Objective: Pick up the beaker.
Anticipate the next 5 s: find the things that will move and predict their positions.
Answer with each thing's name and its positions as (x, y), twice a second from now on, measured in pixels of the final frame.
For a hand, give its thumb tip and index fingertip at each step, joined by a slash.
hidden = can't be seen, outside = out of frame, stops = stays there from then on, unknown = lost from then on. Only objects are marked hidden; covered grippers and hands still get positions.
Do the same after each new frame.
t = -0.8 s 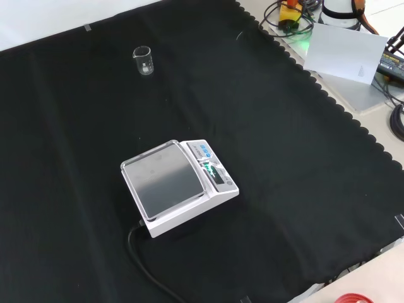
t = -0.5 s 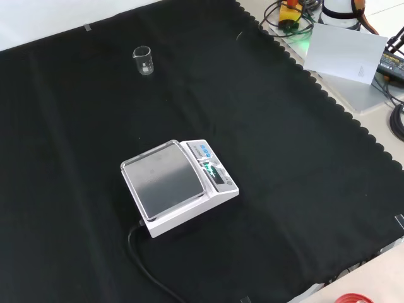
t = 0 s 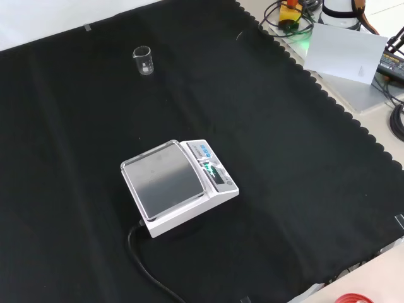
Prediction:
white robot hand: outside outside outside outside outside outside outside (160, 16)/(131, 2) (158, 26)/(129, 15) (158, 38)/(130, 30) (158, 47)/(130, 41)

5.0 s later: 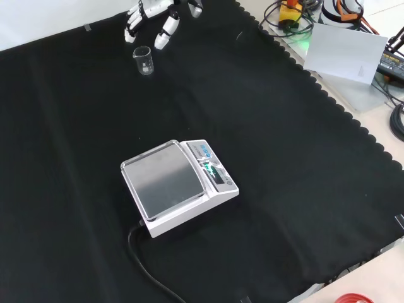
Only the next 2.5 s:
white robot hand: (158, 47)/(130, 41) (160, 57)/(131, 53) (158, 58)/(128, 54) (157, 60)/(126, 58) (155, 61)/(129, 60) (152, 61)/(133, 61)

